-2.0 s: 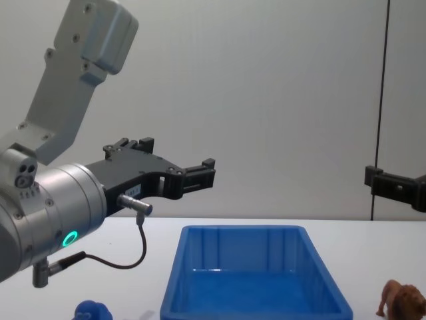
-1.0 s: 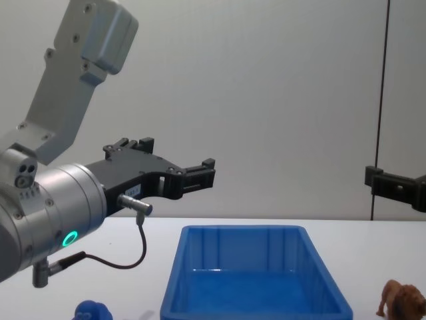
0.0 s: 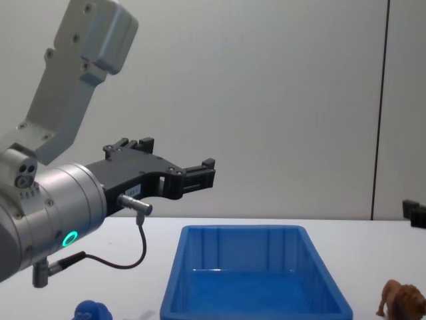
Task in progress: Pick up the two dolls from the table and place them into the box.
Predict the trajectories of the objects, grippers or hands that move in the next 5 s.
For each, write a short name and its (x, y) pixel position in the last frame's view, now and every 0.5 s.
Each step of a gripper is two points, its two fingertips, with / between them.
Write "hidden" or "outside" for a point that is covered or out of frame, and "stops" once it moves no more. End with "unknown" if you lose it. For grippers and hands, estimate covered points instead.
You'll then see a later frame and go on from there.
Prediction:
pink toy pig: hidden hidden hidden hidden hidden hidden hidden (391, 179) (327, 178) (286, 263) (274, 306)
right gripper: (407, 209)/(425, 189) (423, 247)/(425, 225) outside outside outside outside outside (382, 196)/(407, 187) (319, 194)/(345, 185) (258, 226)/(293, 209) (239, 237)/(284, 214)

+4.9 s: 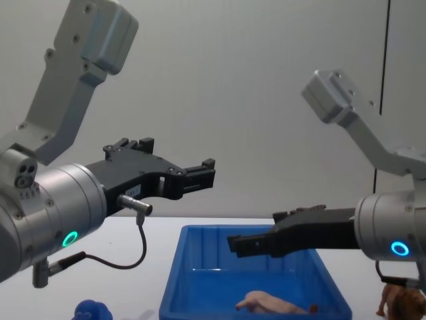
brown toy lion: (403, 303) (403, 303) (403, 303) (403, 303) (403, 303) (403, 303) (398, 303) (383, 266) (364, 218) (317, 181) (288, 235)
right gripper: (232, 243)/(278, 219) (264, 213)/(312, 193) (316, 212)/(367, 192) (363, 241)/(414, 220) (383, 281)/(425, 258) (378, 308)/(425, 287) (377, 317)/(413, 302) (366, 279)/(396, 266) (351, 229)/(380, 217) (306, 191)/(334, 181) (275, 215)/(304, 202)

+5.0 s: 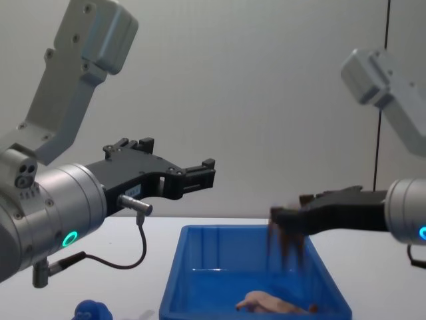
brown toy lion: (288, 235) (233, 287) (232, 292) stops
left gripper: (148, 143)/(210, 164) (148, 143)/(210, 164) (148, 144)/(209, 164) (126, 144)/(188, 166) (23, 163)/(65, 187) outside outside outside outside outside (26, 258)/(48, 288)
right gripper: (275, 215)/(304, 202) (264, 226)/(309, 205) (304, 221)/(349, 200) (335, 220)/(380, 198) (345, 222)/(389, 199) (348, 222)/(392, 199) stops

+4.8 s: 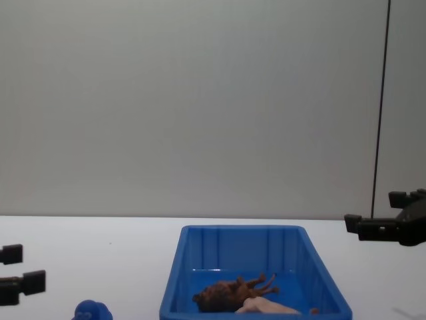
blue rubber toy: (93, 316) (93, 316) (93, 316) (93, 316) (93, 316) (92, 315) (95, 282) (121, 241) (159, 213) (193, 212) (216, 235)
left gripper: (17, 253)/(39, 281) (40, 266)/(63, 297) (64, 279)/(87, 313) (82, 289)/(104, 319) (88, 299)/(106, 319) (88, 305)/(105, 319) (89, 273)/(108, 290) (114, 232)/(134, 250) (152, 205)/(173, 221) (186, 197)/(206, 214) (218, 186)/(236, 211)

